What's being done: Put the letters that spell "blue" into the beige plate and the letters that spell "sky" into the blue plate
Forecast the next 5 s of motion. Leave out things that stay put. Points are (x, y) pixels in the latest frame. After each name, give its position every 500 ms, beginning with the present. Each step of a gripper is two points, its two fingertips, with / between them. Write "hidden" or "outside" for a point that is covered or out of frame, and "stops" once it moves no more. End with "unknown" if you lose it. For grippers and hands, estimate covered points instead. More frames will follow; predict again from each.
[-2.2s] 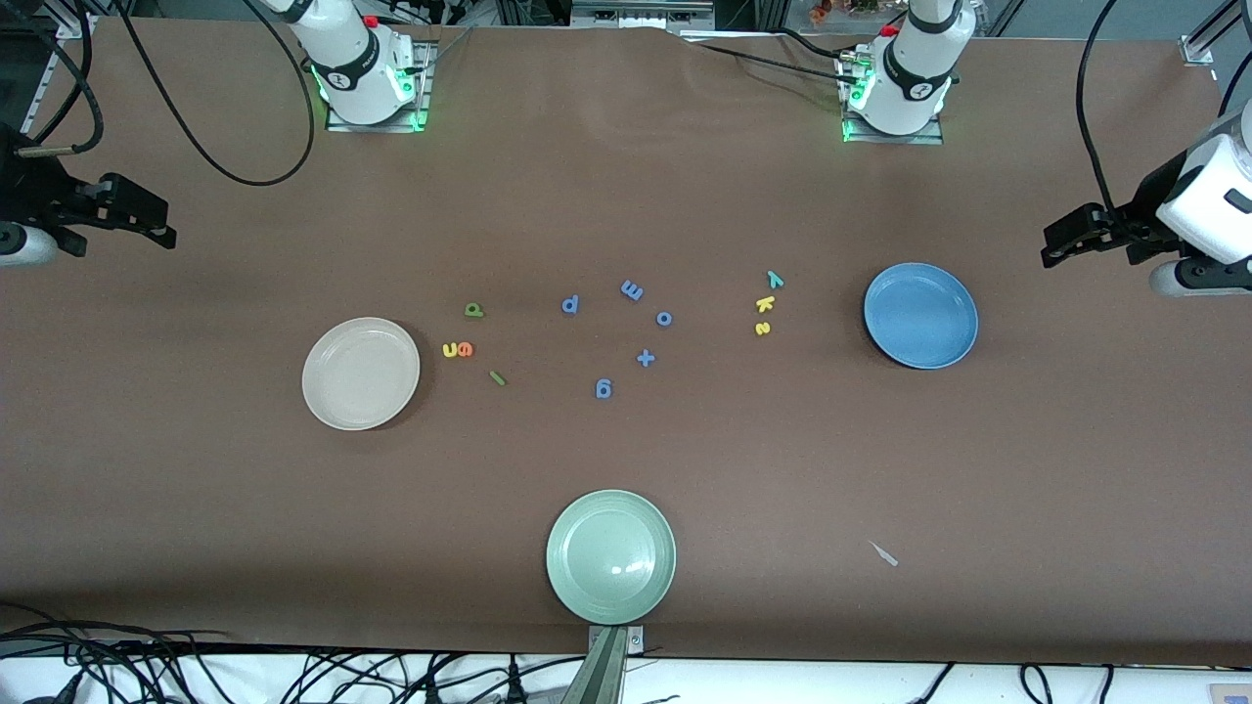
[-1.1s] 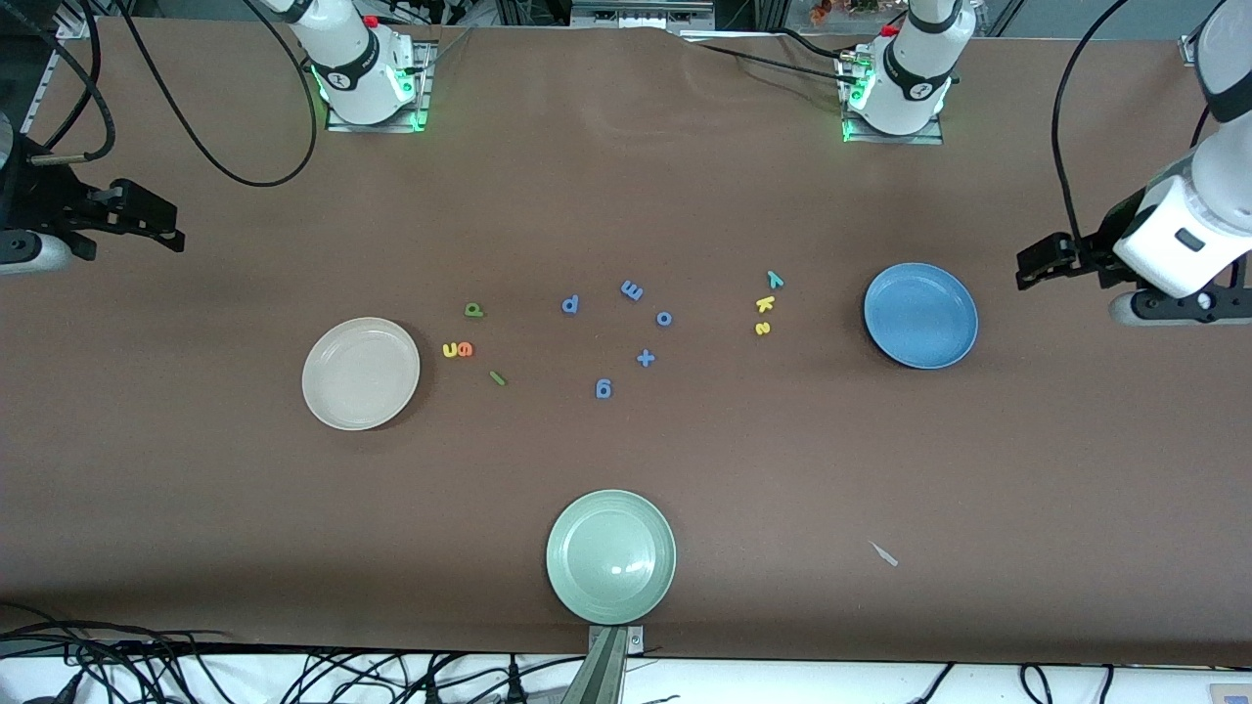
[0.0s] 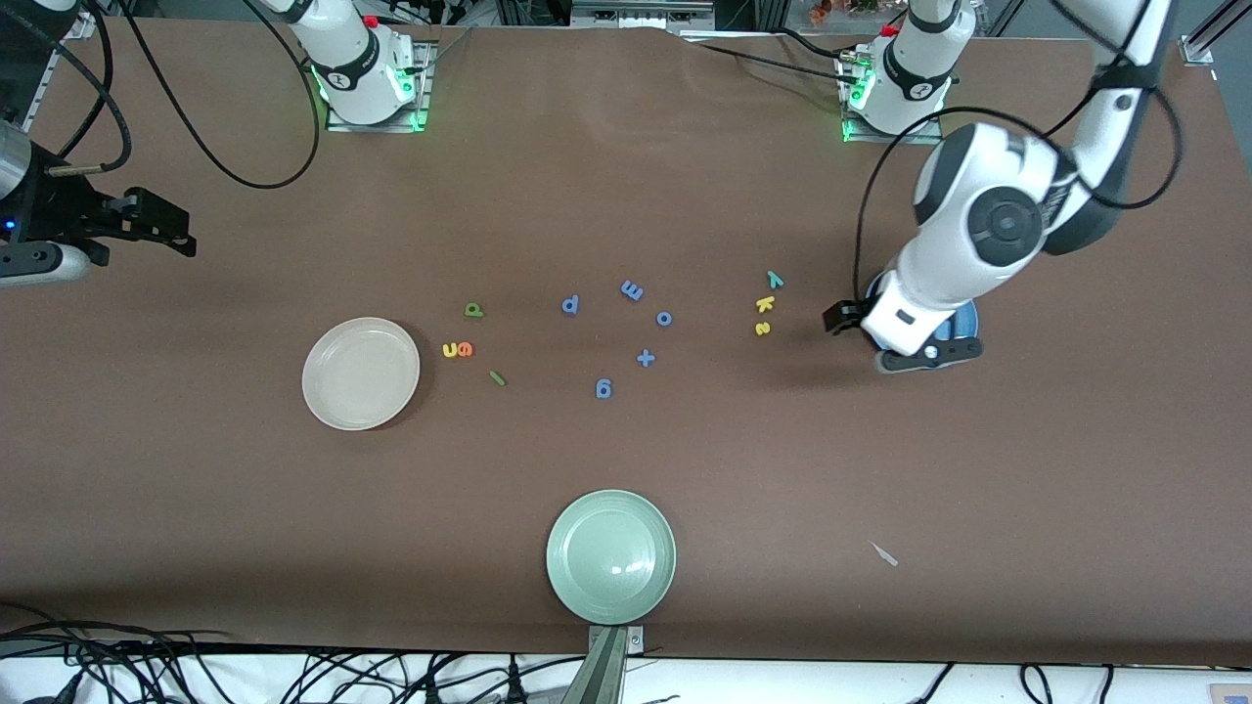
robot's left gripper: (836, 329)/(894, 320) (780, 316)/(829, 302) (775, 304)/(813, 292) (769, 292)/(805, 280) (763, 289)/(795, 277) (767, 290)/(793, 279) stops
robot's right gripper: (112, 259)/(191, 251) (127, 265)/(204, 256) (211, 298)/(278, 290) (314, 313)/(375, 312) (403, 305)/(455, 310) (440, 313)/(489, 320) (448, 312)/(495, 318) (450, 312)/(495, 318) (460, 313)/(493, 317) (468, 316)/(485, 318) (457, 315)/(475, 318)

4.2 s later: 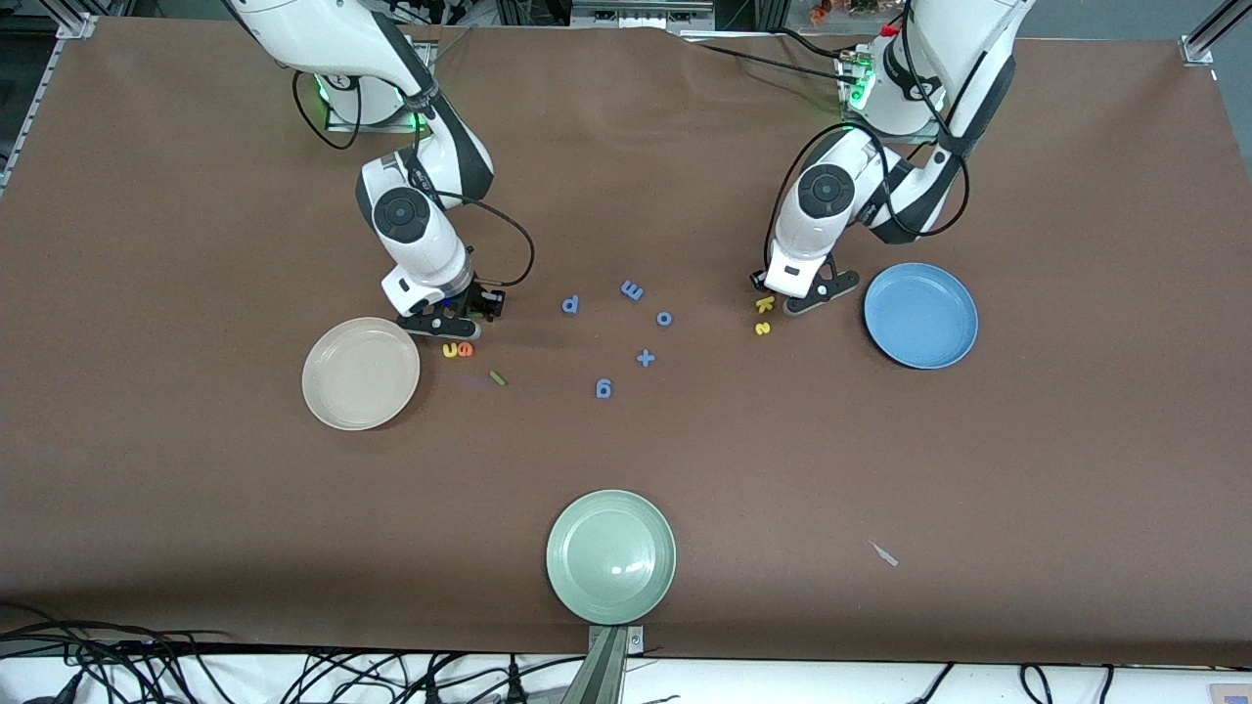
green letter b: (473, 309) hidden hidden hidden (372, 364) hidden hidden (372, 364) stops
green letter l: (497, 377) (497, 377) (497, 377) (497, 377) (497, 377) (497, 377) (497, 377) (497, 378) (496, 379) (484, 379) (429, 377)
robot's left gripper: (772, 289)/(787, 282) (773, 289)/(786, 282) (784, 296)/(797, 289) (862, 309)/(877, 301) (902, 323)/(916, 317) (896, 321)/(925, 312) (835, 318)/(868, 307) (756, 295)/(788, 283) (751, 297)/(783, 286) stops
robot's right gripper: (463, 314)/(490, 318) (468, 316)/(485, 318) (441, 319)/(460, 321) (372, 346)/(392, 346) (341, 353)/(385, 353) (420, 355)/(463, 359) (466, 373)/(508, 377) (478, 374)/(515, 378) (481, 375)/(506, 378) (488, 378)/(492, 379) (430, 382)/(435, 382)

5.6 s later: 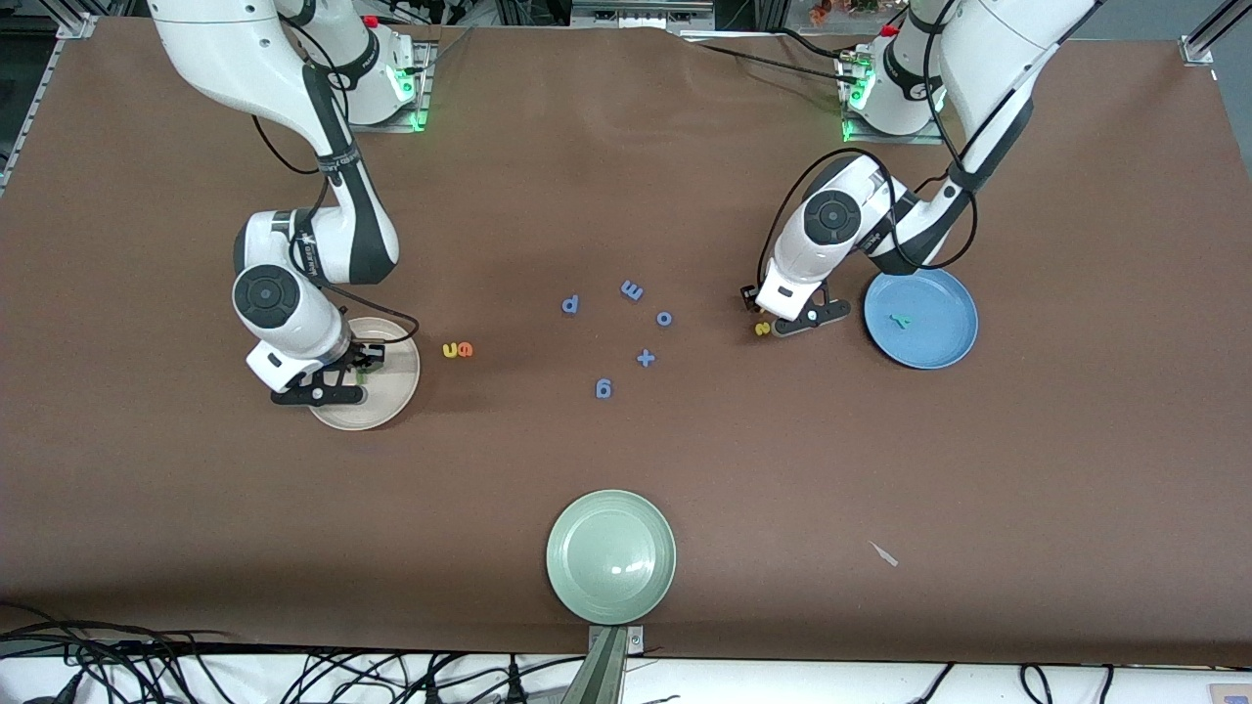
robot's left gripper: (757, 307)/(784, 298) (759, 310)/(784, 303) (764, 310)/(775, 306) (766, 311)/(777, 307) (765, 311)/(784, 304) (757, 303)/(776, 296) (757, 300)/(776, 293) (761, 300)/(776, 295) (774, 308)/(789, 302) (866, 319)/(883, 314) (943, 316)/(960, 314)
robot's right gripper: (349, 368)/(361, 368) (357, 363)/(393, 364) (419, 356)/(453, 361) (423, 364)/(456, 370) (425, 360)/(460, 366) (426, 353)/(459, 364) (421, 348)/(453, 363) (419, 349)/(449, 365) (444, 341)/(472, 358) stops

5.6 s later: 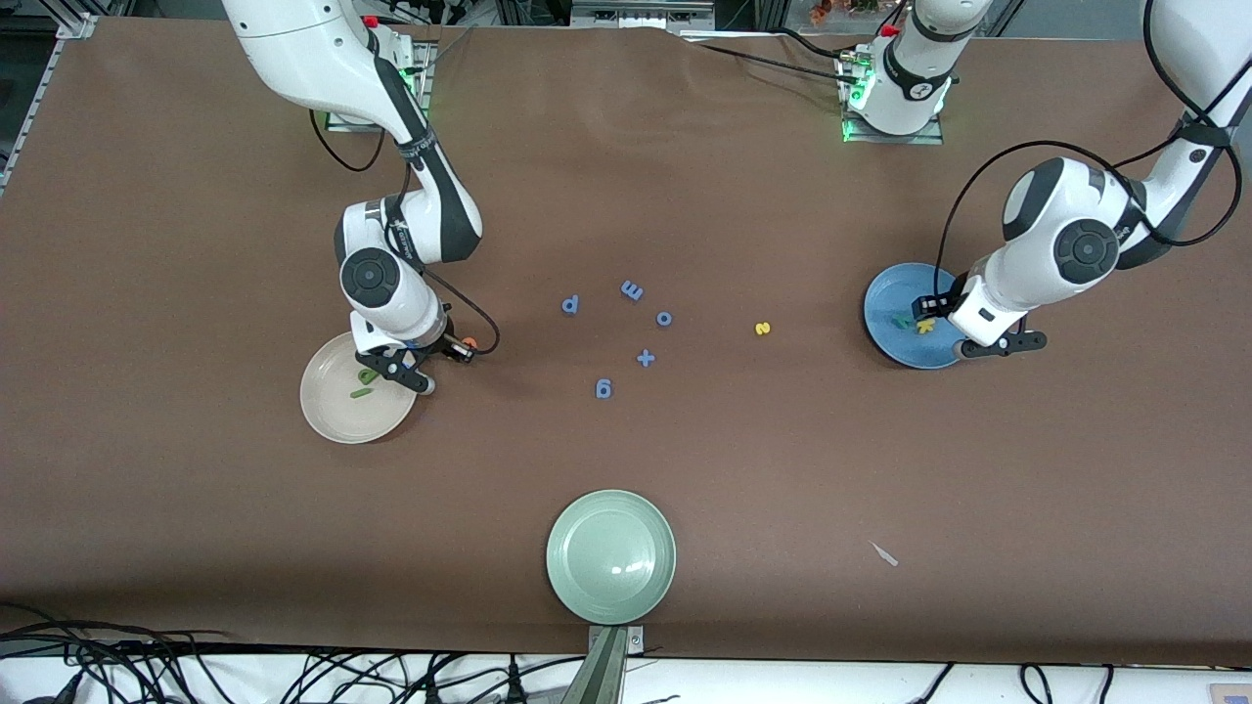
robot's left gripper: (920, 315)/(952, 311) (829, 325)/(858, 314) (769, 333)/(797, 319) (754, 336)/(780, 322) (757, 337)/(782, 324) (759, 337)/(779, 326) (758, 335)/(776, 325) (757, 334)/(772, 325) (759, 336)/(771, 328) (808, 335)/(821, 328) (909, 323)/(923, 318)
robot's right gripper: (443, 349)/(459, 357) (438, 349)/(452, 355) (382, 359)/(398, 365) (375, 355)/(408, 367) (444, 345)/(475, 359) (448, 342)/(478, 356) stops

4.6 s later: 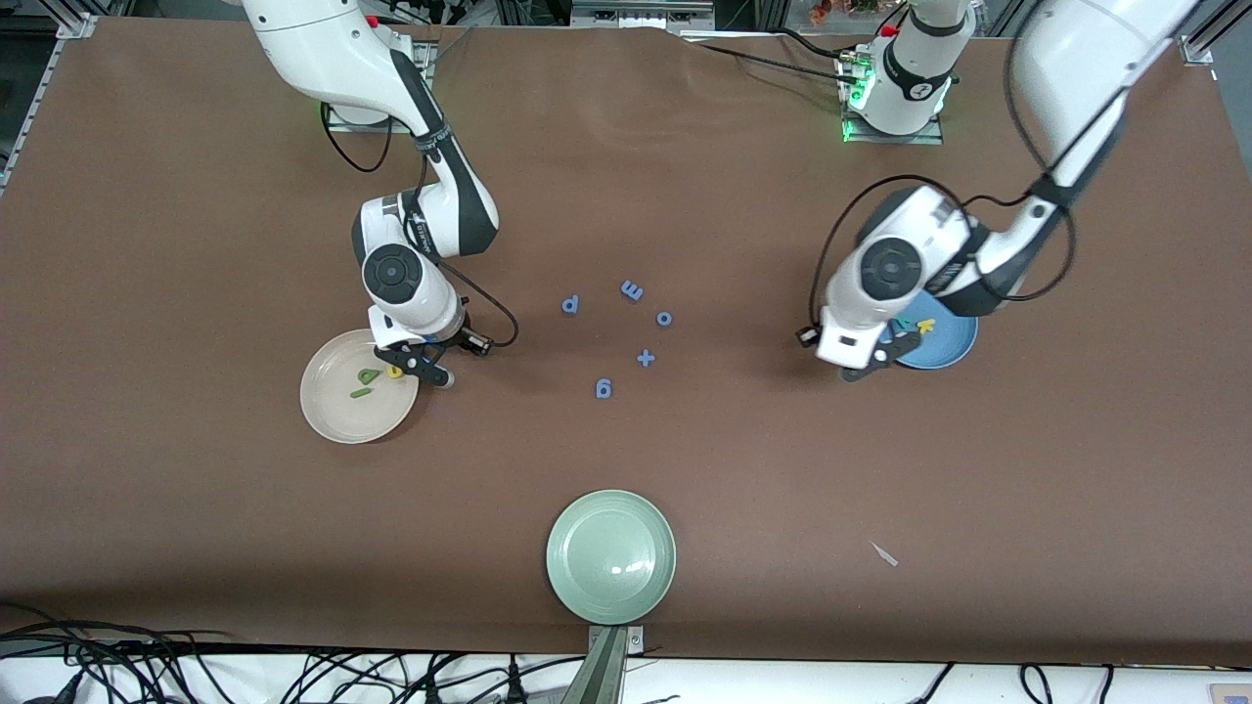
robot's left gripper: (817, 335)/(831, 328) (917, 321)/(932, 316) (900, 304)/(921, 298) (898, 320)/(936, 306) (990, 333)/(1038, 310) (1112, 336)/(1162, 309) (1115, 326)/(1167, 305) (1089, 296)/(1156, 277) (1064, 269)/(1138, 255) (1065, 253)/(1142, 243) (1054, 251)/(1134, 243)
robot's right gripper: (454, 340)/(476, 350) (455, 341)/(473, 349) (445, 343)/(459, 349) (359, 358)/(375, 362) (349, 354)/(385, 363) (319, 370)/(372, 382) (235, 348)/(300, 356) (202, 338)/(270, 344) (151, 273)/(221, 278) (164, 269)/(233, 273) (180, 251)/(251, 253)

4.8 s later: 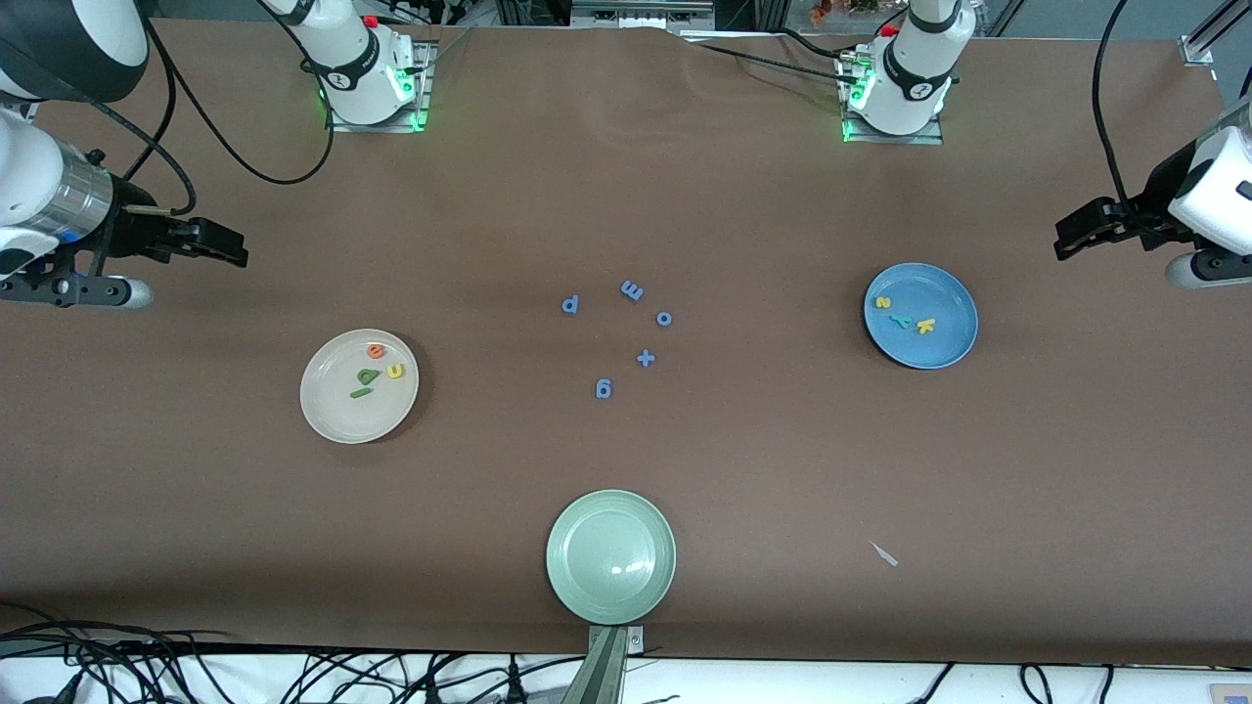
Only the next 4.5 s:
robot's left gripper: (1059, 251)/(1139, 242) (1051, 252)/(1131, 244) (1053, 256)/(1126, 247) (1054, 263)/(1128, 253) (1094, 265)/(1169, 252) (1066, 268)/(1141, 258) (1055, 269)/(1129, 261) (1051, 268)/(1126, 261) (1049, 268)/(1123, 261) (1041, 267)/(1116, 261)
robot's right gripper: (173, 257)/(242, 260) (190, 249)/(263, 249) (148, 250)/(224, 254) (149, 253)/(224, 257) (146, 253)/(223, 257) (146, 260)/(222, 265) (150, 266)/(223, 270) (150, 268)/(223, 272) (151, 270)/(225, 274) (141, 272)/(214, 276)

